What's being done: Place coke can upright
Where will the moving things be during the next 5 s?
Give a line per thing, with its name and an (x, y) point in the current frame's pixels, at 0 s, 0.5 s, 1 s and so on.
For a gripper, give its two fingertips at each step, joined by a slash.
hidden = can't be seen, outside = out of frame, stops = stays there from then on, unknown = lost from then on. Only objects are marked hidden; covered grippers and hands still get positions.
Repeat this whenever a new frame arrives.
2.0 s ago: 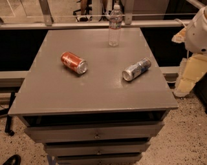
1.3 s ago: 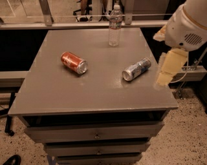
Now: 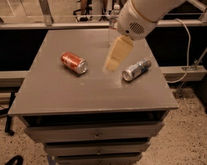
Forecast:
red coke can: (74, 63) (74, 63) (74, 63) (74, 63) (74, 63) (74, 63) (74, 63) (74, 63) (74, 57) (70, 45) (62, 37)
robot gripper: (108, 71)/(115, 26) (92, 63)/(104, 22) (78, 61)/(94, 25) (66, 64)/(86, 30) (58, 66)/(83, 35) (55, 68)/(83, 41) (54, 71)/(83, 44) (62, 68)/(79, 50) (64, 62)/(78, 46) (58, 49)/(71, 35) (48, 37)/(60, 26)

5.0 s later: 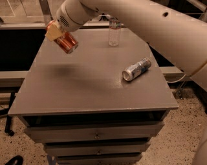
red coke can: (62, 37) (50, 33) (36, 27) (36, 29) (35, 40) (38, 45) (44, 44) (44, 47) (43, 49) (43, 51) (44, 53)
robot gripper: (48, 37)/(60, 26) (35, 31)/(49, 19) (21, 23)/(39, 12) (21, 25)/(39, 14) (20, 37)/(38, 26) (24, 41)/(42, 32) (32, 40)/(50, 32) (32, 42)/(50, 35) (31, 44)/(49, 37) (31, 47)/(47, 39) (28, 52)/(51, 40)

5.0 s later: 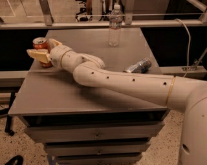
robot gripper: (28, 52)/(51, 40) (27, 51)/(62, 35) (29, 50)/(68, 33) (37, 41)/(76, 26) (47, 22)/(89, 7) (49, 12)/(93, 0) (46, 8)/(92, 0) (51, 4)/(97, 0) (57, 0)/(102, 0) outside outside

